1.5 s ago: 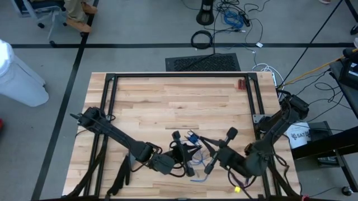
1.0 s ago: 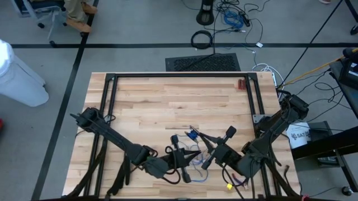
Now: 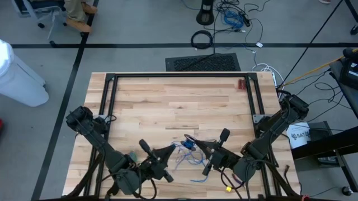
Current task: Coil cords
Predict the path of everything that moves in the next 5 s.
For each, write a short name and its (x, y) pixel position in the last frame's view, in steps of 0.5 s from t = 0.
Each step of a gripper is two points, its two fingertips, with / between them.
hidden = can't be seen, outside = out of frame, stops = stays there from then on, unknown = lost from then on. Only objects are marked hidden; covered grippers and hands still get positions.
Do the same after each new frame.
blue wire spool: (189, 143) (192, 149) (196, 154) (207, 160) (216, 162) (217, 158) (217, 157) stops
robot's left gripper: (175, 146)/(175, 146) (173, 147)/(173, 147) (172, 148)/(173, 151) (185, 164)/(186, 168) (194, 161)/(195, 171) (197, 160)/(199, 170) (200, 156)/(201, 166) (201, 158)/(202, 168) (202, 158)/(203, 165) stops
robot's right gripper: (195, 141)/(195, 141) (195, 145)/(195, 145) (203, 150)/(203, 150) (213, 156)/(213, 156) (222, 157)/(222, 157) (224, 153)/(224, 153) stops

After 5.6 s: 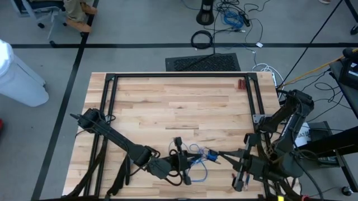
blue wire spool: (212, 156) (196, 142) (194, 136) (192, 140) (192, 144) (194, 148) (200, 151) (207, 155) (212, 164) (208, 171) (205, 171)
loose blue wire: (192, 159) (192, 158) (191, 157) (188, 156) (186, 155) (186, 155) (186, 154) (189, 155) (192, 157) stops
robot's left gripper: (202, 155)/(202, 155) (201, 150)/(201, 151) (200, 157)/(200, 157) (188, 154)/(188, 154) (174, 144)/(174, 144) (175, 144)/(175, 144) (175, 143)/(176, 145) (176, 149)/(179, 153) (183, 166)/(184, 171) (195, 174)/(195, 180) (197, 171)/(197, 177)
robot's right gripper: (218, 152)/(218, 152) (204, 141)/(204, 141) (201, 135)/(201, 135) (198, 139)/(198, 139) (196, 143)/(196, 143) (201, 146)/(201, 146) (208, 150)/(208, 150) (212, 151)/(212, 151) (219, 159)/(219, 159) (213, 165)/(213, 165) (210, 166)/(210, 166)

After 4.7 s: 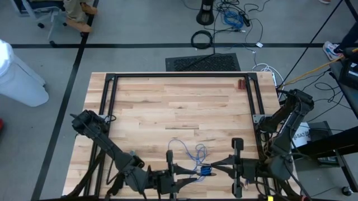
blue wire spool: (206, 170) (205, 171) (199, 171) (194, 172) (191, 173) (190, 173) (190, 173) (190, 172) (191, 172) (201, 171) (212, 171)
robot's left gripper: (196, 174)/(197, 179) (197, 171)/(198, 176) (198, 171)/(198, 175) (194, 176)/(194, 176) (185, 177)/(185, 177) (185, 178)/(185, 178) (186, 177)/(186, 177) (185, 177)/(185, 177) (185, 174)/(185, 179) (182, 173)/(183, 180) (193, 175)/(193, 182)
robot's right gripper: (210, 165)/(210, 165) (209, 165)/(209, 165) (205, 163)/(205, 163) (209, 169)/(209, 167) (207, 175)/(206, 169) (200, 172)/(199, 166) (198, 170)/(197, 163) (193, 169)/(193, 168) (197, 167)/(197, 167) (205, 167)/(205, 167) (218, 165)/(218, 165)

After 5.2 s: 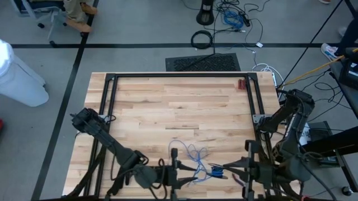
blue wire spool: (217, 171) (217, 169) (216, 167) (210, 161) (201, 149) (201, 138) (200, 136) (197, 137) (194, 138) (191, 138) (191, 141)
loose blue wire: (193, 160) (194, 160) (194, 160) (194, 160) (195, 159) (195, 159) (195, 161) (194, 165) (193, 167) stops
robot's left gripper: (198, 171)/(197, 179) (204, 166)/(205, 180) (207, 162)/(208, 174) (205, 160)/(206, 160) (206, 151)/(206, 152) (208, 157)/(208, 157) (207, 163)/(207, 164) (200, 163)/(200, 163) (197, 161)/(197, 161) (203, 160)/(203, 161) (205, 160)/(205, 161)
robot's right gripper: (223, 166)/(223, 166) (225, 164)/(225, 164) (225, 164)/(225, 164) (217, 158)/(217, 158) (206, 144)/(206, 144) (210, 136)/(210, 136) (207, 133)/(207, 133) (203, 137)/(203, 137) (201, 137)/(201, 137) (198, 136)/(198, 136) (197, 139)/(197, 139)

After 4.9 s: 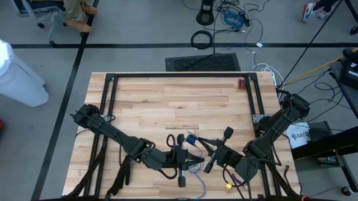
blue wire spool: (191, 140) (191, 148) (192, 156) (192, 164) (196, 166) (201, 155) (211, 150) (220, 151) stops
robot's left gripper: (205, 160)/(205, 160) (200, 160)/(200, 161) (187, 162)/(187, 163) (182, 168)/(182, 169) (183, 168)/(182, 172) (183, 163)/(183, 173) (193, 159)/(194, 168) (204, 158)/(205, 166) (205, 158)/(206, 167) (206, 155)/(208, 163) (208, 156)/(208, 157)
robot's right gripper: (198, 138)/(198, 138) (194, 143)/(194, 143) (194, 150)/(194, 150) (198, 160)/(198, 160) (203, 163)/(203, 163) (207, 151)/(207, 151) (218, 147)/(218, 147) (227, 148)/(227, 148) stops

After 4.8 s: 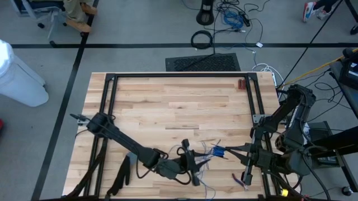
blue wire spool: (219, 151) (224, 153) (230, 154) (231, 154) (224, 151) (217, 149) (214, 149) (215, 146) (215, 144) (214, 146) (212, 153)
loose blue wire: (200, 166) (200, 166) (200, 166) (199, 166) (197, 166) (194, 165) (192, 167) (190, 165) (191, 164) (197, 167) (195, 167)
robot's left gripper: (209, 155)/(210, 160) (201, 151)/(201, 151) (195, 146)/(195, 146) (195, 149)/(195, 151) (184, 150)/(186, 155) (182, 151)/(185, 161) (182, 155)/(184, 165) (168, 136)/(174, 143) (182, 154)/(184, 165) (191, 149)/(194, 162) (199, 155)/(200, 170)
robot's right gripper: (225, 148)/(225, 148) (234, 149)/(234, 149) (241, 153)/(241, 153) (238, 149)/(238, 149) (230, 147)/(230, 147) (223, 146)/(223, 146) (220, 145)/(220, 145) (220, 144)/(220, 144) (221, 141)/(221, 141) (221, 141)/(221, 141) (218, 149)/(218, 149)

